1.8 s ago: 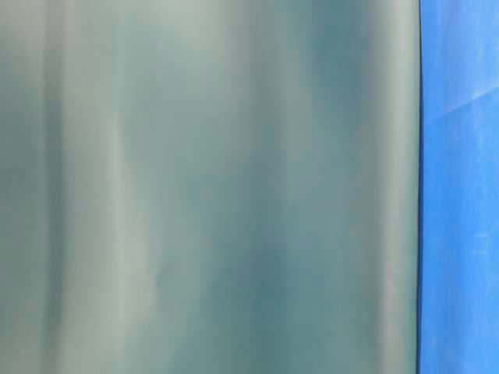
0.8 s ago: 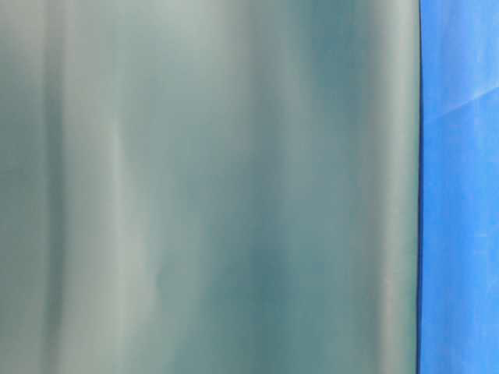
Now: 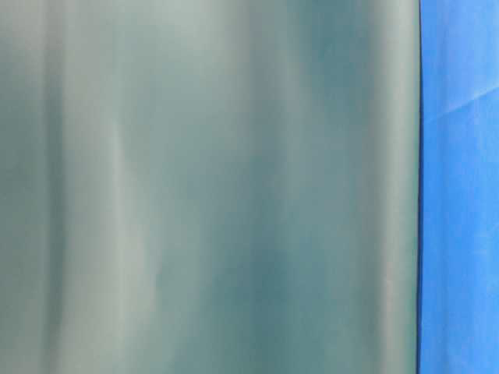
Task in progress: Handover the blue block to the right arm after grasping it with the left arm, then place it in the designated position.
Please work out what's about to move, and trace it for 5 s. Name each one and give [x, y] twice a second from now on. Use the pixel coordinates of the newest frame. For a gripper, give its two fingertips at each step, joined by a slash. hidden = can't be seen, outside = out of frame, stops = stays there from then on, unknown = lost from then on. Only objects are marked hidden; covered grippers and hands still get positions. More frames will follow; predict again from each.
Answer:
left gripper: outside [159, 361]/[168, 363] [179, 318]/[177, 320] [200, 274]/[187, 276] [222, 239]/[202, 239] [250, 236]/[240, 231] [267, 234]/[263, 227] [267, 234]/[263, 227] [303, 233]/[296, 225] [438, 238]/[429, 231] outside

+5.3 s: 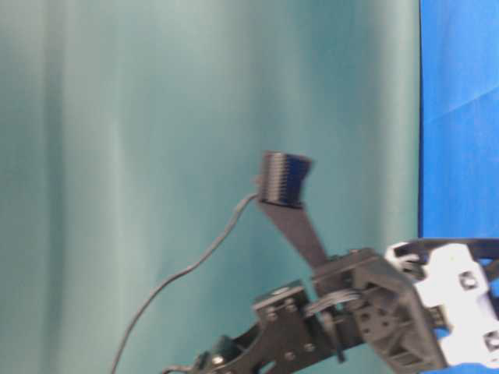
blue block: hidden hidden hidden hidden [362, 256] [256, 265] [211, 269] [211, 269] [206, 267] [160, 257] [108, 270]
left gripper: outside outside outside outside [401, 256]/[388, 252] [292, 265]/[282, 258] [244, 269]/[236, 261] [244, 269]/[236, 261] [239, 266]/[232, 259] [187, 248]/[193, 241] [120, 249]/[142, 244]

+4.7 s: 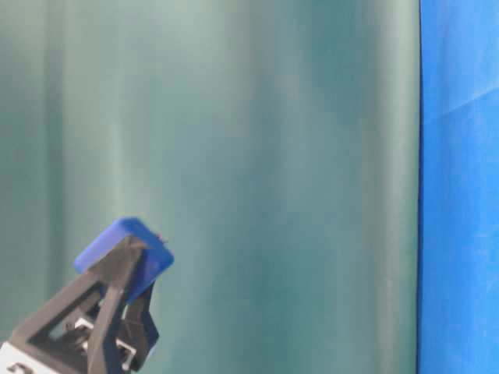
blue block: [124, 261] [97, 277] [97, 277] [92, 279] [89, 280] stops
left gripper: [143, 243]/[160, 240] [103, 254]/[129, 248] [103, 254]/[129, 249] [99, 254]/[125, 249] [95, 255]/[121, 249] stops
right gripper: outside outside outside outside outside outside outside outside outside [23, 89]/[120, 72] [29, 224]/[125, 210]

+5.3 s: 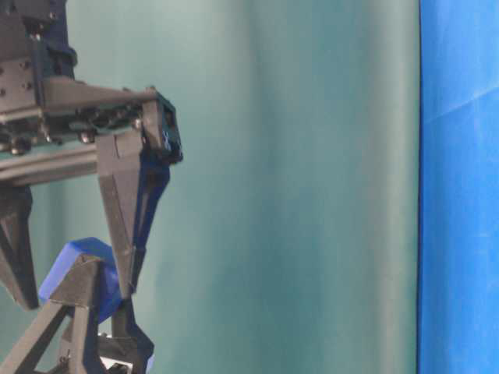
blue block: [88, 281] [88, 281] [79, 283] [78, 284] [77, 285] [74, 248] [71, 187] [67, 165] [64, 151] [73, 132] [84, 125]
left gripper: [96, 259]/[121, 252] [96, 259]/[121, 252] [88, 259]/[111, 254] [84, 262]/[115, 258] [79, 265]/[120, 261] [70, 295]/[116, 282] [59, 342]/[107, 314] [61, 349]/[109, 319] [64, 348]/[112, 318] stops
right gripper: [32, 308]/[129, 295] [33, 314]/[129, 302] [32, 316]/[122, 304] [30, 316]/[122, 305] [27, 316]/[120, 305] [25, 278]/[115, 265] [25, 218]/[108, 201] [24, 197]/[90, 179] [24, 182]/[70, 164] [39, 150]/[52, 148] [50, 146]/[62, 143]

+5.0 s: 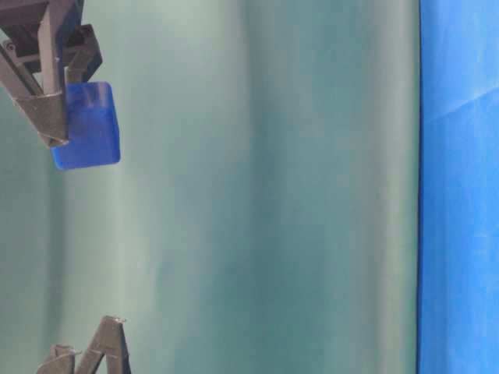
blue block: [84, 125] [84, 125] [84, 125] [91, 123] [141, 101] [193, 76] [196, 74] [277, 113] [451, 178] hidden hidden
right gripper: [50, 146]/[62, 143] [50, 146]/[62, 143] [50, 146]/[62, 143] [58, 145]/[70, 142] [116, 128]/[129, 122] [175, 108]/[189, 100] [178, 108]/[192, 98] [261, 152]/[285, 141] [433, 214]/[481, 208] outside outside

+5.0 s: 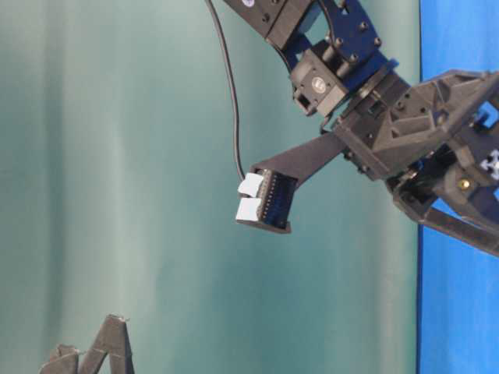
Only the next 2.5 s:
right gripper: outside outside outside [392, 223]/[417, 231] [278, 158]/[294, 159] [189, 107]/[198, 103]

